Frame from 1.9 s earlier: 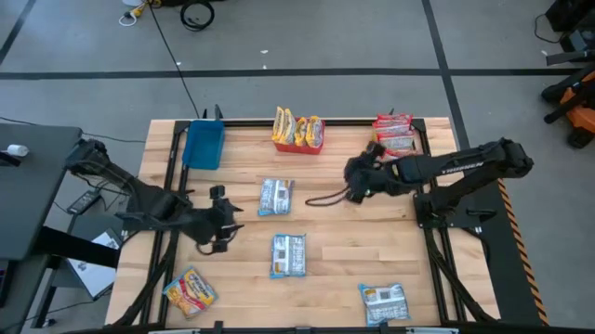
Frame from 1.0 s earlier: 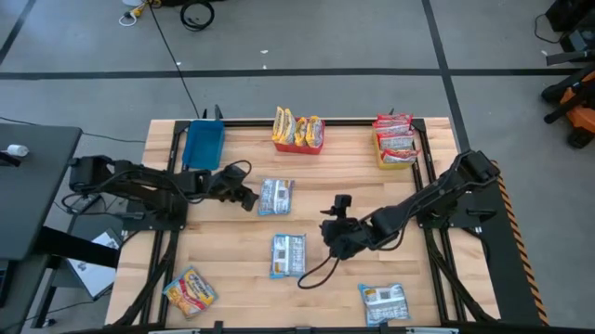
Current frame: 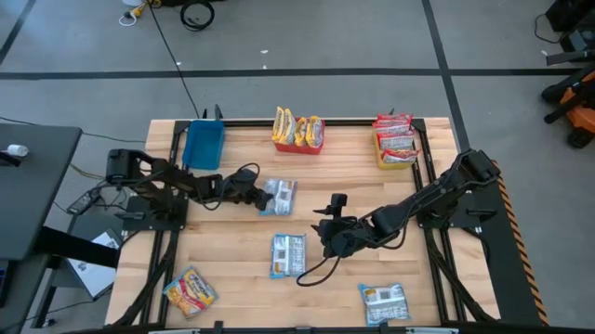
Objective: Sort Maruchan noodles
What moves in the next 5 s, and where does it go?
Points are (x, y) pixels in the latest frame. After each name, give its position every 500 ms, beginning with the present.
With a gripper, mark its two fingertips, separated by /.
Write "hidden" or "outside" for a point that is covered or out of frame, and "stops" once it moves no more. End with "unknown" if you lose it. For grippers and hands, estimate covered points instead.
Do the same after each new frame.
blue noodle packet: (278, 197) (245, 178) (213, 160) (200, 148) (216, 151) (226, 164) (229, 172) (229, 173) (225, 167) (219, 156) (215, 142)
blue plastic bin: (204, 145) (204, 144) (204, 144) (206, 143) (214, 146) (225, 160) (228, 170) (228, 171) (226, 170) (224, 168) (224, 163)
robot's left gripper: (268, 195)/(273, 198) (258, 177)/(258, 177) (203, 132)/(203, 133) (204, 142)/(204, 143) (223, 151)/(223, 153) (229, 159)/(229, 161) (228, 162)/(229, 173) (224, 158)/(229, 169) (229, 171)/(229, 174) (216, 142)/(216, 143) (215, 138)/(215, 138)

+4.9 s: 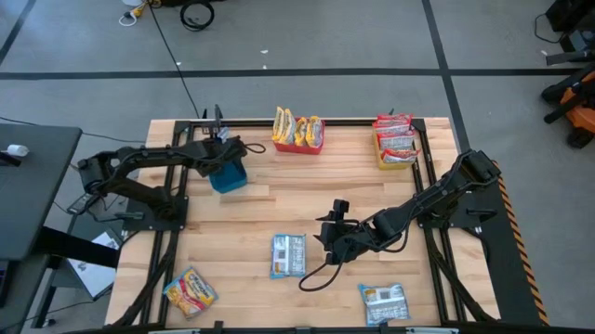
blue noodle packet: (216, 144) (212, 135) (212, 131) (213, 128) stops
blue noodle packet: (288, 255) (288, 255) (288, 255) (288, 255) (288, 255) (288, 255) (288, 256) (284, 259) (279, 263) (279, 265) (278, 271)
blue plastic bin: (225, 166) (221, 153) (221, 147) stops
robot's left gripper: (215, 140)/(215, 140) (216, 129)/(216, 130) (216, 121)/(217, 122) (215, 109)/(216, 118) (225, 133)/(228, 143) (252, 220)/(256, 231) (259, 247)/(261, 257) (258, 243)/(255, 257) (252, 250)/(249, 264) (279, 238)/(276, 250) (278, 253)/(274, 264)
robot's right gripper: (314, 235)/(317, 220) (314, 235)/(317, 220) (314, 235)/(317, 220) (314, 235)/(317, 220) (310, 237)/(311, 221) (308, 252)/(305, 238) (314, 256)/(309, 243) (290, 234)/(286, 222) (269, 249)/(264, 236) (316, 266)/(315, 250) (319, 260)/(320, 245)

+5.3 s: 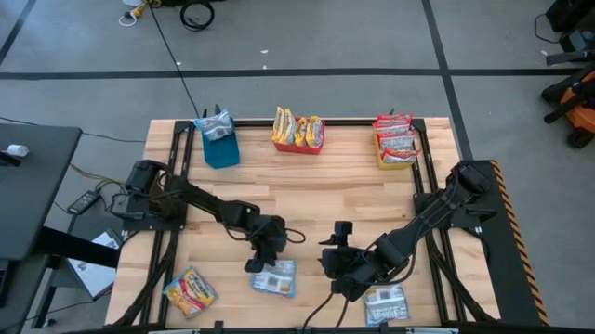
blue noodle packet: (274, 277) (261, 234) (221, 139) (217, 131) (220, 131) (224, 131) (221, 131) stops
robot's left gripper: (275, 261)/(273, 266) (259, 224)/(259, 224) (217, 137)/(217, 137) (212, 121)/(212, 121) (212, 125)/(212, 125) (225, 121)/(225, 121) (216, 122)/(217, 123) (212, 127)/(216, 133) (224, 148)/(228, 150) (217, 139)/(217, 139) (215, 144)/(220, 146)
robot's right gripper: (319, 258)/(320, 243) (318, 258)/(320, 243) (318, 258)/(319, 242) (319, 261)/(321, 245) (330, 268)/(332, 253) (333, 271)/(335, 256) (332, 273)/(334, 258) stops

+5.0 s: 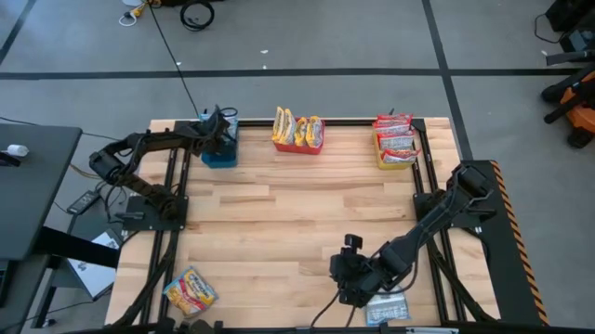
blue noodle packet: (384, 303) (384, 303) (365, 286) (346, 269) (327, 251) (314, 207) (297, 213) (293, 216) (297, 219) (300, 225) (296, 225)
robot's left gripper: (215, 144)/(220, 146) (219, 153)/(226, 157) (233, 161)/(237, 168) (231, 176)/(234, 184) (232, 181)/(233, 190) (235, 198)/(236, 207) (251, 202)/(254, 213) (273, 195)/(277, 207) (288, 195)/(293, 206) (295, 211)/(296, 222) (290, 216)/(295, 228)
robot's right gripper: (331, 276)/(333, 261) (336, 278)/(335, 262) (394, 307)/(402, 295) (383, 322)/(394, 314) (320, 256)/(326, 246) (329, 209)/(333, 197) (314, 213)/(315, 201) (300, 217)/(302, 204) (319, 234)/(321, 221) stops

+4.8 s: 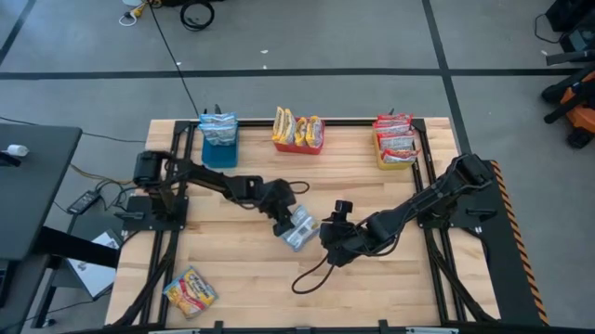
blue noodle packet: (218, 125) (218, 125) (218, 125) (218, 125) (218, 125) (218, 124) (218, 122) (217, 123) (203, 126) (199, 128) (199, 130)
blue noodle packet: (219, 133) (219, 133) (219, 133) (219, 133) (219, 132) (219, 130) (219, 128) (218, 130) (206, 132) (203, 134) (202, 136)
blue noodle packet: (299, 228) (291, 221) (284, 213) (213, 140) (218, 142) (219, 139) (220, 138) (220, 139) (210, 141) (207, 143) (206, 145)
blue plastic bin: (219, 144) (219, 144) (219, 144) (219, 144) (219, 144) (221, 144) (222, 144) (221, 144) (212, 145) (209, 149) (209, 152)
robot's left gripper: (291, 215)/(295, 227) (299, 226)/(301, 234) (283, 206)/(283, 207) (210, 141)/(210, 141) (219, 139)/(219, 139) (226, 128)/(226, 128) (223, 133)/(223, 136) (219, 142)/(225, 148) (227, 159)/(229, 159) (229, 160)/(230, 160) (219, 170)/(224, 174)

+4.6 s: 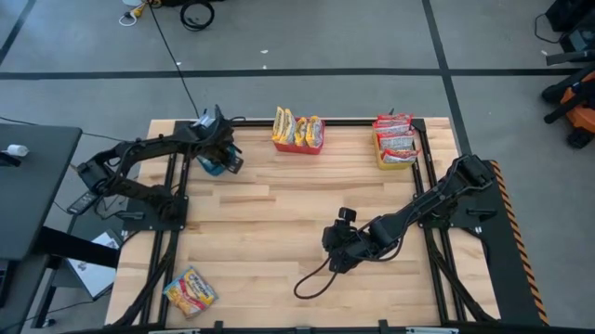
robot's left gripper: (229, 161)/(230, 162) (217, 171)/(223, 175) (209, 154)/(217, 154) (214, 166)/(218, 166) (214, 177)/(215, 177) (208, 162)/(209, 161) (206, 159)/(208, 158) (207, 156)/(216, 153) (206, 156)/(217, 158) (216, 220)/(221, 229) (199, 269)/(202, 282)
robot's right gripper: (324, 244)/(327, 231) (324, 245)/(327, 231) (322, 239)/(324, 226) (317, 231)/(319, 218) (317, 233)/(319, 220) (317, 234)/(320, 220) (319, 241)/(321, 227) (315, 229)/(318, 215) (308, 223)/(309, 209) stops

